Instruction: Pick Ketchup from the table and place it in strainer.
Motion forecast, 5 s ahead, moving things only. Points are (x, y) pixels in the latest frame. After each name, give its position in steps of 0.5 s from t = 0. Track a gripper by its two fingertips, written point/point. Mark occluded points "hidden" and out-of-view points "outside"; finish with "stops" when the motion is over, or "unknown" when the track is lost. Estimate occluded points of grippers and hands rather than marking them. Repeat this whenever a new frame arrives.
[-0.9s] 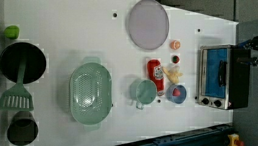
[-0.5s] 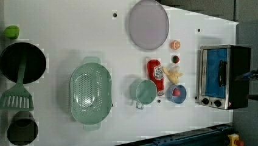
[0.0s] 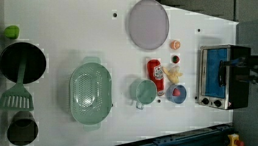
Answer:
red ketchup bottle: (156, 75) (156, 75) (156, 75) (156, 76) (156, 77) (166, 76) (185, 72) (192, 64) (124, 95) (98, 103) (92, 93)
black robot gripper: (224, 64)/(235, 79) (197, 68)/(208, 76) (170, 72)/(181, 74) (156, 76)/(166, 76) (151, 77)/(161, 77) (159, 75)/(169, 75) (177, 72)/(186, 72) (182, 63)/(193, 65) (114, 92)/(126, 93) (88, 98)/(100, 99) (88, 91)/(98, 91)

